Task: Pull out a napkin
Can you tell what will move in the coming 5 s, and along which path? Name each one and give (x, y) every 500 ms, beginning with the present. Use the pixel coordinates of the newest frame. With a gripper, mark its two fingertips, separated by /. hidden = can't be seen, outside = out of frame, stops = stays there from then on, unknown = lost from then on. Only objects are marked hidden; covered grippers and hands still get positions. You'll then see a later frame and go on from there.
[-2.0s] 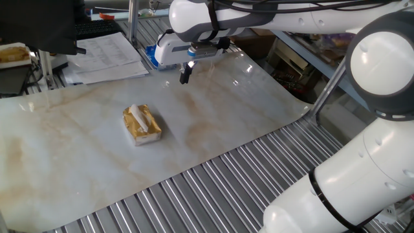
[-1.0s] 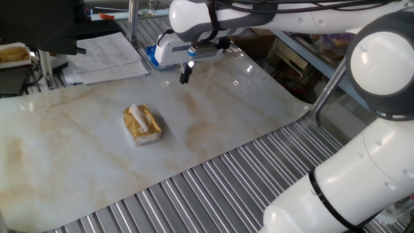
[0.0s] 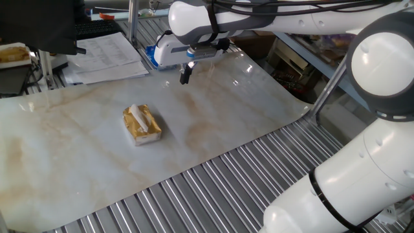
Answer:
gripper: (184, 83)/(184, 83) (182, 83)/(182, 83) (178, 86)/(178, 86) (170, 93)/(170, 93) (162, 101)/(162, 101) (158, 105)/(158, 105) (148, 109)/(148, 109) (143, 110)/(143, 110) (142, 110)/(142, 110) (141, 110)/(141, 110) (139, 109)/(139, 109)

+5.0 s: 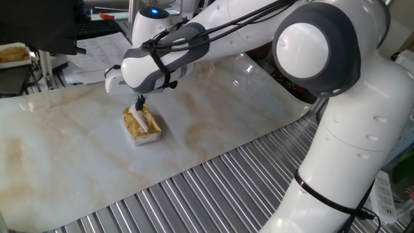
gripper: (139, 110)/(139, 110) (137, 109)/(137, 109) (137, 109)/(137, 109) (137, 109)/(137, 109) (137, 109)/(137, 109) (139, 109)/(136, 110) (150, 108)/(125, 113) (150, 108)/(126, 114) stops

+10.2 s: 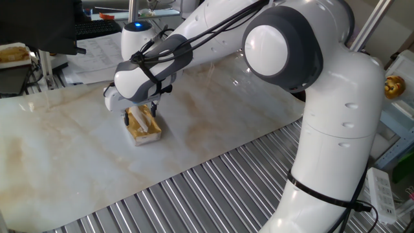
white paper napkin: (139, 117) (139, 117) (139, 117) (140, 118) (140, 118) (140, 117) (141, 116) (142, 113) (142, 110) (142, 107) (143, 105)
gripper: (151, 116)/(129, 124) (151, 116)/(129, 124) (151, 116)/(129, 124) (151, 116)/(129, 124) (151, 116)/(129, 124) (141, 119)/(141, 119) (143, 113)/(143, 113) (146, 108)/(146, 108) (144, 104)/(144, 104) (147, 102)/(147, 102) (149, 97)/(149, 97)

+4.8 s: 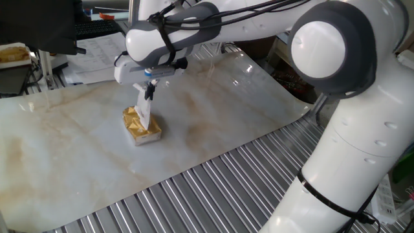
white paper napkin: (143, 106) (144, 104) (148, 102) (151, 96) (160, 95) (164, 89) (168, 87) (175, 86) (183, 88) (187, 89) (190, 89)
gripper: (148, 99)/(148, 99) (151, 94)/(151, 94) (153, 91)/(153, 91) (159, 86)/(159, 86) (164, 80)/(164, 80) (170, 75)/(170, 75) (177, 73)/(177, 73) (185, 74)/(185, 74) (191, 76)/(191, 76) (193, 78)/(193, 78) (194, 78)/(194, 78)

